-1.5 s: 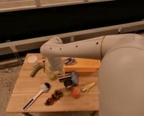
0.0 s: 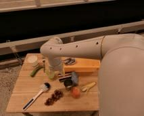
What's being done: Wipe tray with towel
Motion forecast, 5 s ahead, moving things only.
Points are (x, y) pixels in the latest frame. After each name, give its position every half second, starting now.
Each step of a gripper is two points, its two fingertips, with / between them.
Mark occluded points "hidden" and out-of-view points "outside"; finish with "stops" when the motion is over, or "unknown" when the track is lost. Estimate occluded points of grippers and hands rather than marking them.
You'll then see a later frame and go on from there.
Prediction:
striped gray towel: (70, 61) (70, 61) (70, 61) (70, 61) (70, 61) (70, 61) (69, 61) (69, 62) (69, 62) (74, 62) (83, 62)
robot's right gripper: (50, 76)/(64, 74) (50, 76)/(64, 74) (51, 76)/(65, 74) (58, 68)/(71, 66) (63, 61)/(75, 60) (63, 62)/(74, 60) (65, 60)/(75, 59) (65, 60)/(72, 60) (70, 60)/(71, 59) (74, 59)/(75, 59) (85, 60)/(86, 60)

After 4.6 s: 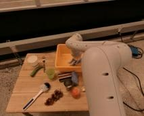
striped gray towel: (75, 62) (86, 62) (82, 63) (77, 63) (70, 63) hidden hidden (84, 61) (81, 63) hidden hidden
robot's right gripper: (76, 59)/(77, 59) (86, 60)/(87, 60) (86, 63)/(87, 63) (75, 64)/(76, 64) (67, 63)/(68, 63) (71, 58)/(72, 58) (81, 58)/(81, 58) (87, 62)/(88, 62) (83, 65)/(84, 65) (74, 64)/(74, 64) (72, 63)/(73, 63)

